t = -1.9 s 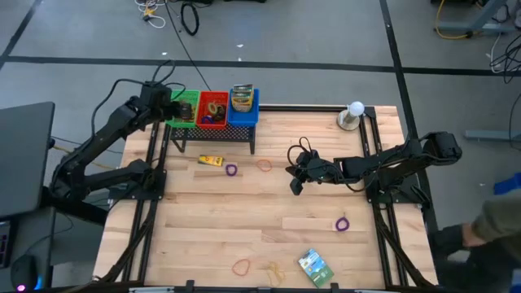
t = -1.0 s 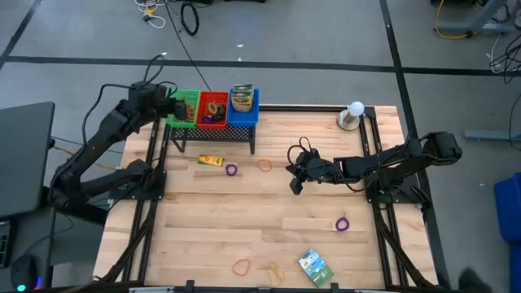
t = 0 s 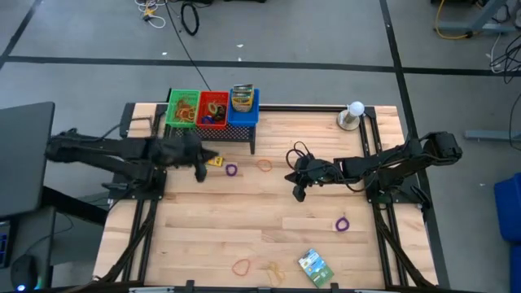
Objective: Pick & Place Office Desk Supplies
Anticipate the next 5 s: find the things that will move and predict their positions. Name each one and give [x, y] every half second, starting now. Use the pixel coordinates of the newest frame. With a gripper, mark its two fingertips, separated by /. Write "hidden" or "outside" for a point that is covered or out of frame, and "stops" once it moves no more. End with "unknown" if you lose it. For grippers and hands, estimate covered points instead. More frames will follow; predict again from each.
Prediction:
yellow rubber band: [275, 273] [275, 273] [275, 273] [275, 273] hidden hidden hidden hidden [261, 164] [256, 153] [250, 142]
robot's left gripper: [219, 152]/[219, 152] [232, 178]/[232, 178] [233, 184]/[233, 185] [233, 186]/[233, 187] [232, 191]/[232, 191] [232, 191]/[232, 191] [233, 183]/[233, 184] [243, 178]/[244, 181] [258, 156]/[259, 167] [263, 162]/[263, 164] [253, 145]/[253, 145]
robot's right gripper: [285, 178]/[285, 178] [303, 183]/[303, 183] [307, 212]/[307, 211] [286, 261]/[287, 256] [274, 279]/[276, 268] [277, 275]/[279, 268] [285, 263]/[285, 263] [289, 205]/[289, 205] [269, 167]/[269, 167] [267, 160]/[267, 160] [279, 152]/[280, 146]

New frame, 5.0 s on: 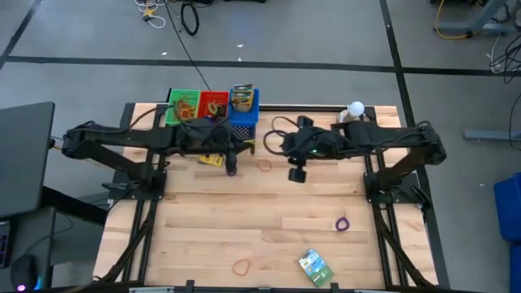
yellow rubber band: [250, 142] [223, 131] [196, 119] [185, 114] [185, 113] [186, 113] hidden [186, 113] stops
robot's left gripper: [253, 145]/[253, 145] [218, 108]/[218, 108] [187, 102]/[187, 102] [185, 105]/[190, 105] [181, 99]/[191, 100] [199, 92]/[201, 92] [239, 113]/[239, 113] [256, 152]/[256, 152] [245, 181]/[245, 181] [240, 180]/[241, 181] [235, 173]/[240, 178]
robot's right gripper: [279, 152]/[280, 146] [292, 158]/[292, 158] [293, 158]/[293, 158] [293, 158]/[293, 158] [293, 158]/[293, 158] [294, 154]/[294, 154] [297, 160]/[297, 160] [301, 161]/[301, 161] [306, 177]/[307, 176] [285, 185]/[286, 185] [282, 182]/[282, 181]

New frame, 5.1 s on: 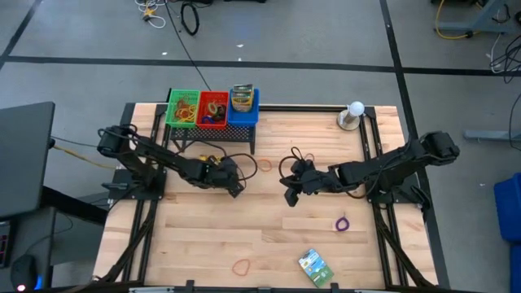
purple hair tie: hidden hidden [238, 162] [219, 113] hidden hidden hidden [211, 107] stops
robot's left gripper: [234, 172]/[238, 177] [237, 177]/[238, 177] [239, 169]/[239, 170] [218, 112]/[219, 112] [215, 107]/[216, 108] [212, 106]/[217, 108] [228, 106]/[231, 109] [253, 156]/[253, 157] [243, 168]/[243, 168] stops
robot's right gripper: [280, 181]/[280, 181] [278, 179]/[278, 178] [278, 179]/[279, 179] [278, 177]/[279, 176] [278, 177]/[279, 176] [278, 177]/[279, 176] [280, 177]/[280, 176] [296, 167]/[296, 167] [290, 173]/[290, 173] [271, 165]/[275, 163] [269, 163]/[271, 161]

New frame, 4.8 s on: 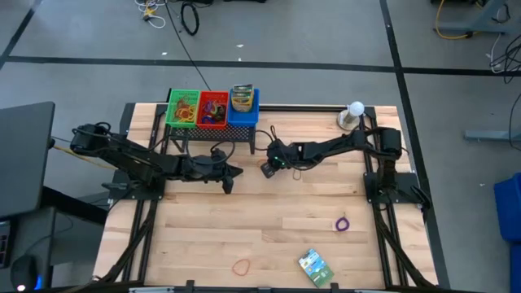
orange rubber band: [264, 165] [264, 165] [264, 164] [261, 160] [258, 161] [255, 161] [252, 161] hidden hidden hidden hidden
robot's left gripper: [243, 171]/[243, 171] [244, 168]/[245, 168] [245, 167]/[247, 170] [251, 162]/[255, 169] [252, 161]/[255, 167] [253, 164]/[255, 168] [246, 158]/[246, 158] [213, 123]/[213, 123] [182, 101]/[182, 101] [183, 103]/[185, 104] [175, 97]/[184, 100]
robot's right gripper: [269, 162]/[272, 160] [270, 163]/[270, 162] [267, 165]/[267, 165] [266, 160]/[266, 160] [263, 159]/[263, 159] [259, 160]/[259, 160] [259, 161]/[261, 157] [259, 163]/[259, 162] stops

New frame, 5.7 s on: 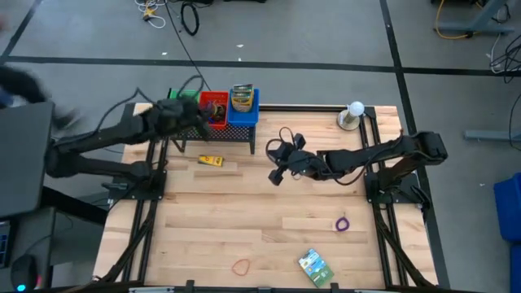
long red rubber band: [303, 166] [303, 166] [303, 166] [303, 166] [303, 166] [303, 166] [303, 166] [302, 166] [296, 169] [285, 171] [278, 171]
robot's left gripper: [213, 110]/[213, 110] [234, 136]/[234, 136] [256, 167]/[257, 168] [265, 179]/[265, 179] [269, 182]/[269, 182] [269, 183]/[269, 183] [270, 186]/[270, 186] [272, 187]/[272, 187] [277, 178]/[278, 181] [283, 168]/[286, 178] [281, 167]/[285, 178]
robot's right gripper: [268, 152]/[268, 152] [281, 156]/[281, 156] [294, 179]/[294, 179] [304, 190]/[304, 190] [307, 185]/[311, 180] [305, 167]/[309, 160] [304, 165]/[304, 156] [303, 164]/[303, 162] [298, 169]/[298, 169] [292, 171]/[292, 171] [283, 172]/[283, 172]

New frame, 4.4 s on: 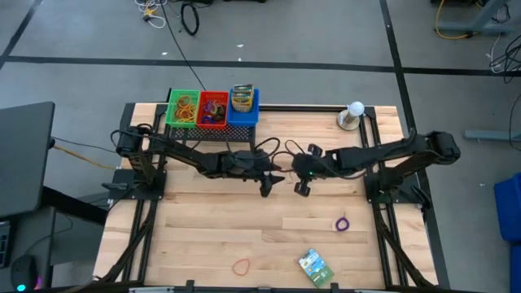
long red rubber band: [287, 171] [278, 171] [278, 170] [271, 160] [261, 148] [234, 126] [199, 113] [186, 111] stops
robot's left gripper: [282, 169]/[285, 179] [281, 165]/[286, 177] [280, 169]/[281, 172] [277, 167]/[277, 167] [264, 147]/[264, 147] [237, 113]/[237, 113] [195, 99]/[195, 99] [182, 100]/[182, 100] [185, 103]/[187, 103] [176, 95]/[183, 97] [181, 96]/[183, 97]
robot's right gripper: [294, 171]/[294, 171] [284, 172]/[284, 172] [283, 170]/[283, 170] [282, 173]/[285, 169] [290, 176]/[290, 176] stops

